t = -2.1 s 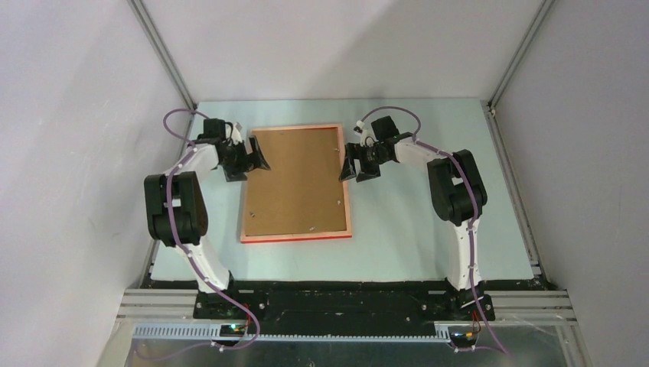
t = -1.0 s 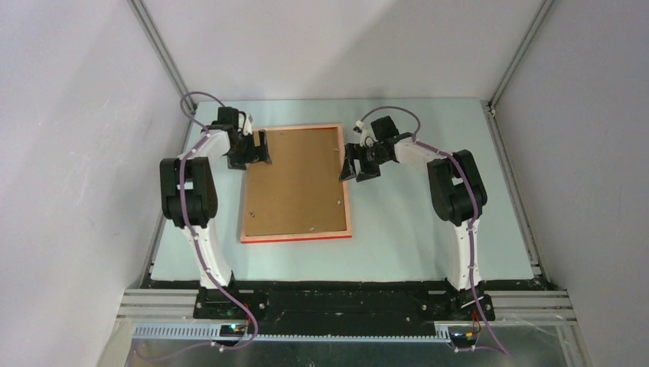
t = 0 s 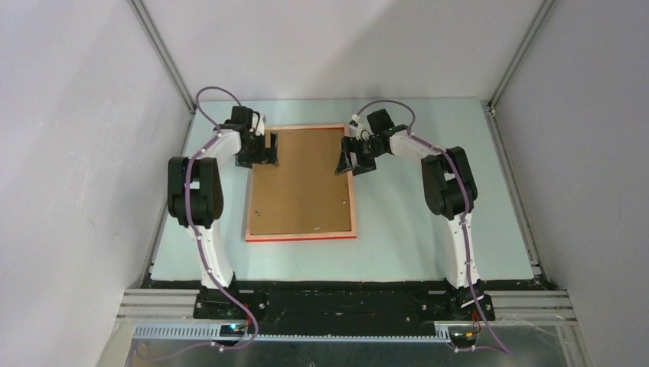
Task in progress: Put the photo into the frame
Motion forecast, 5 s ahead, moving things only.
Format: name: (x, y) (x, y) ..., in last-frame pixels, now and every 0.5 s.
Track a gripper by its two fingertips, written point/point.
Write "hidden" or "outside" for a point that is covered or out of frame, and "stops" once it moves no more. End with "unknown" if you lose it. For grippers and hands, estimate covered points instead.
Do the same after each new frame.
wooden picture frame with brown backing: (301, 181) (303, 179) (311, 178) (327, 180) (333, 182) stops
robot's left gripper: (255, 167)/(278, 165) (260, 162)/(284, 165) (266, 161)/(289, 166) (277, 168)/(300, 174) (284, 172)/(306, 177) stops
robot's right gripper: (336, 174)/(352, 174) (339, 172)/(354, 174) (346, 167)/(361, 170) (353, 153)/(369, 155) (353, 154)/(370, 149) (351, 149)/(365, 139) (351, 150)/(365, 141) (350, 153)/(366, 146) (351, 153)/(367, 146) (357, 151)/(375, 144) (365, 147)/(384, 144)

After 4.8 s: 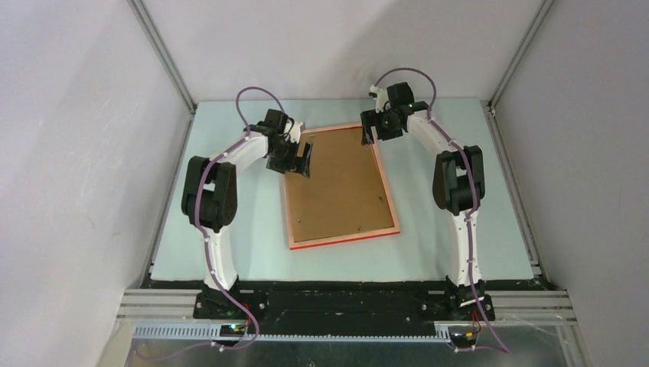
robot's left gripper: (287, 173)/(309, 176) (288, 173)/(310, 176) (288, 174)/(311, 178) (288, 174)/(312, 180) (288, 174)/(311, 181) (285, 174)/(308, 177) (280, 171)/(303, 173) (280, 161)/(303, 162) (282, 158)/(305, 158) stops
robot's right gripper: (364, 144)/(382, 139) (362, 154)/(379, 153) (361, 155)/(378, 154) (361, 158)/(378, 156) (361, 158)/(378, 157) (361, 160)/(377, 159) (362, 158)/(377, 162) (367, 145)/(383, 152) (365, 145)/(380, 152) (361, 149)/(376, 155) (360, 150)/(375, 157)

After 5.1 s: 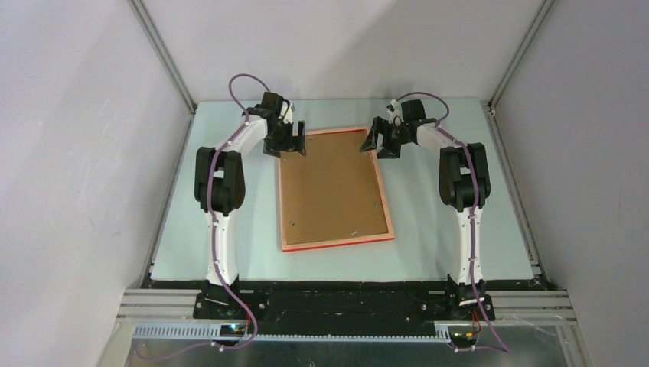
wooden picture frame with brown backing: (333, 187) (333, 187) (333, 187) (333, 187) (333, 187) (333, 188) (333, 189) (333, 189) (333, 189) (335, 199) (336, 203)
robot's left gripper: (283, 156)/(305, 155) (283, 156)/(306, 158) (286, 157)/(304, 161) (285, 156)/(306, 161) (284, 152)/(307, 157) (286, 158)/(309, 162) (281, 159)/(305, 163) (269, 176)/(292, 180) (276, 182)/(289, 184) (285, 189)/(289, 190) (287, 193)/(290, 193)
robot's right gripper: (360, 150)/(375, 157) (360, 152)/(375, 157) (360, 151)/(375, 157) (361, 151)/(375, 157) (361, 153)/(376, 158) (360, 154)/(375, 158) (360, 157)/(375, 160) (365, 171)/(381, 170) (375, 177)/(379, 176) (382, 193)/(386, 192) (380, 189)/(393, 187)

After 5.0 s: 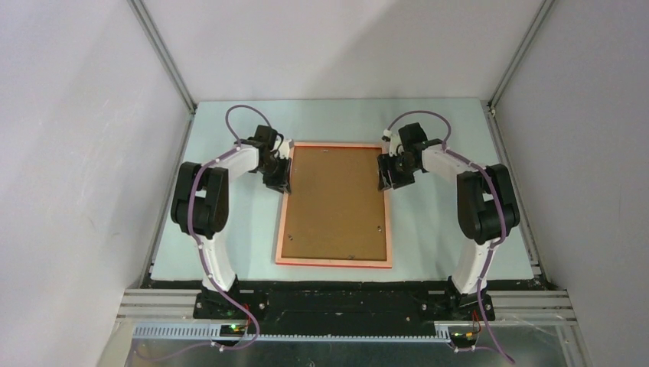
robot's right gripper: (380, 190)/(393, 187) (377, 174)/(389, 173) (378, 175)/(388, 174) (383, 174)/(388, 174) (377, 168)/(389, 167) (377, 168)/(388, 166) (379, 173)/(390, 171) (381, 171)/(388, 170) (380, 171)/(390, 169) (381, 161)/(392, 160) (377, 164)/(388, 163)

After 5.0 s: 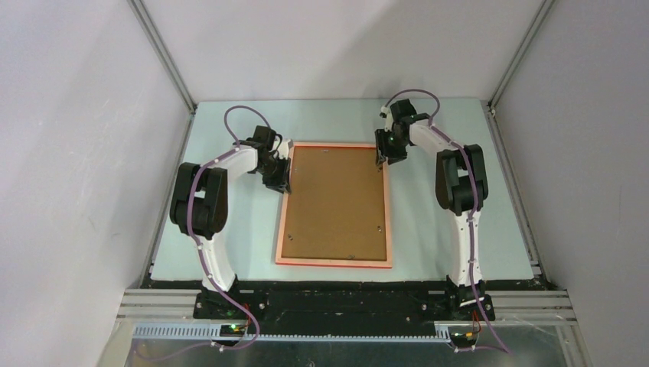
robot's right gripper: (377, 164)/(388, 163) (379, 167)/(388, 166) (380, 168)/(389, 167) (388, 168)/(402, 168) (382, 212)/(397, 208) (377, 232)/(391, 223) (377, 229)/(391, 220) (378, 227)/(390, 220) (381, 227)/(390, 221) (381, 228)/(390, 221) (383, 227)/(394, 218)

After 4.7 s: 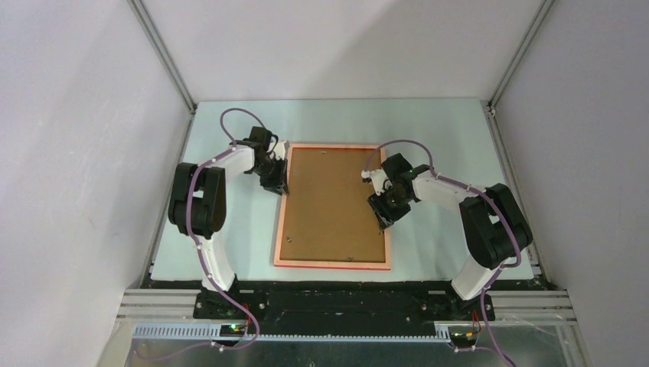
robot's left gripper: (284, 194)/(287, 194) (284, 194)/(287, 194) (282, 196)/(286, 196) (283, 199)/(286, 198) (281, 202)/(293, 201) (278, 180)/(292, 180) (281, 184)/(294, 184) (283, 185)/(290, 185) (284, 184)/(288, 185) (278, 184)/(294, 185) (274, 198)/(291, 201)
robot's right gripper: (381, 228)/(391, 221) (386, 218)/(400, 211) (383, 194)/(399, 190) (379, 193)/(392, 191) (384, 193)/(386, 193) (384, 193)/(387, 193) (384, 193)/(386, 193) (384, 193)/(387, 193) (384, 193)/(387, 193) (384, 193)/(387, 193) (390, 188)/(392, 188)

